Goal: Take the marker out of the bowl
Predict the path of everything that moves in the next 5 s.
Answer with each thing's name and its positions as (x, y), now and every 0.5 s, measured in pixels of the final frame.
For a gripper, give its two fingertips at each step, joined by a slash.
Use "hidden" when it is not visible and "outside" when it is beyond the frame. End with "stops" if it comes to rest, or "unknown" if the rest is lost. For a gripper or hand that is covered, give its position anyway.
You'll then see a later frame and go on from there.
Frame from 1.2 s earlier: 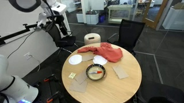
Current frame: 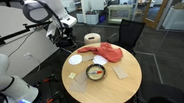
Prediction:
gripper: (75, 47)/(74, 40) (82, 59)/(81, 51) (86, 65)/(85, 57) (86, 65)/(85, 58) (90, 70)/(88, 62) (93, 72)/(92, 65) (95, 73)/(94, 67) (96, 75)/(94, 68) (97, 76)/(95, 69) (97, 75)/(96, 72) (97, 73)/(97, 71)

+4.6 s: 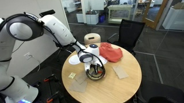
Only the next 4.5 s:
marker with red cap: (95, 72) (97, 70) (99, 67) (101, 71) (101, 81) (103, 85) (104, 88) (106, 92) stops
gripper: (97, 74)/(96, 72) (98, 72)/(97, 71) (100, 68)/(100, 67) (102, 73)/(102, 71) (102, 83)/(102, 81) (103, 89)/(103, 87) (106, 90)/(106, 88) (107, 92)/(108, 86) (109, 88)/(111, 79) (105, 79)/(106, 70)

